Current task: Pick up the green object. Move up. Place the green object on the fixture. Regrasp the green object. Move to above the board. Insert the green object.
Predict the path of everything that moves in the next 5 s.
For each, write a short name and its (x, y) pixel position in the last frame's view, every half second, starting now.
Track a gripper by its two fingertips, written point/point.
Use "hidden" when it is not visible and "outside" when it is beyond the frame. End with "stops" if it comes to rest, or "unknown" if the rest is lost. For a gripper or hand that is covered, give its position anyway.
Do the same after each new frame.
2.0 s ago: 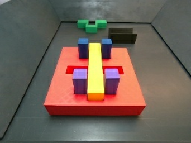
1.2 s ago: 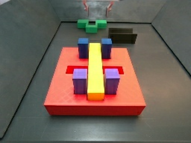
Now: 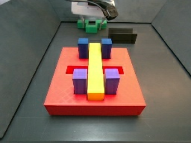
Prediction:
green arch-shaped block: (92, 26) (92, 26) (93, 26) (94, 24) (94, 21) (94, 18) (97, 15) (102, 14) (109, 15) (116, 14) (123, 13)
gripper: (99, 28)/(84, 27) (96, 29)/(87, 28) (96, 29)/(89, 29) (97, 28)/(90, 28) (98, 27)/(91, 27) (98, 18)/(91, 17) (99, 19)/(91, 19) (105, 13)/(98, 13) (113, 15)/(105, 16) (122, 11)/(113, 11) (128, 7)/(119, 8)

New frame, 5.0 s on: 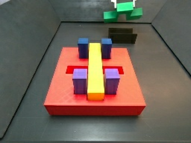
green arch-shaped block: (123, 13) (126, 19) (125, 26) (128, 29) (132, 29) (136, 16) (134, 17) (132, 21) (130, 26) (128, 26) (127, 29)
gripper: (128, 7)/(119, 8) (133, 14)/(123, 15) (131, 22)/(122, 23) (134, 28)/(125, 28) (139, 27)/(129, 28) (144, 13)/(134, 14) (144, 11)/(134, 12) (141, 15)/(132, 16) (137, 22)/(128, 22) (136, 22)/(127, 22) (142, 21)/(122, 21)

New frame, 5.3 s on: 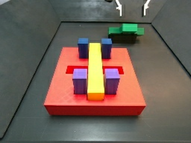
gripper: (143, 15)/(121, 16) (154, 15)/(130, 20) (168, 14)/(142, 21) (177, 9)/(149, 17) (178, 11)/(150, 16) (174, 16)/(147, 17) (163, 21)/(139, 21) (155, 19)/(133, 18) (150, 18)/(130, 17) (143, 20)/(123, 19) (146, 24)/(126, 23)

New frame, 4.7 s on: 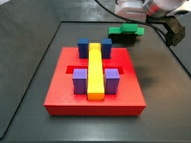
green arch-shaped block: (127, 30) (127, 30) (127, 30) (127, 30) (127, 30) (127, 30) (127, 30) (126, 30) (126, 29) (127, 26) (130, 15)
gripper: (146, 22)/(125, 21) (144, 24)/(124, 23) (141, 26)/(122, 24) (139, 29)/(120, 27) (138, 31)/(120, 30) (138, 31)/(119, 29) (137, 30)/(119, 28) (134, 29)/(122, 28) (133, 28)/(124, 27) (134, 28)/(125, 27) (135, 29)/(126, 28)

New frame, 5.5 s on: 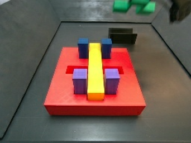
green arch-shaped block: (134, 4) hidden hidden hidden (119, 1) (111, 8) (97, 34) (96, 48) (96, 52) stops
gripper: outside outside outside outside outside outside (106, 24)/(90, 23) (104, 38)/(88, 38) (104, 44)/(88, 44) (104, 43)/(89, 44) (102, 45)/(88, 45)

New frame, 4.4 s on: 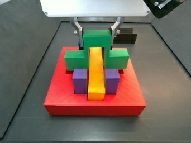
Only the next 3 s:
green arch-shaped block: (97, 52) (96, 52) (95, 56) (97, 56) (96, 56) (95, 58) (95, 60)
gripper: (104, 43)/(89, 44) (103, 44)/(88, 44) (102, 49)/(87, 49) (104, 49)/(89, 49) (103, 50)/(89, 49) (103, 49)/(89, 49) (101, 54)/(88, 54)

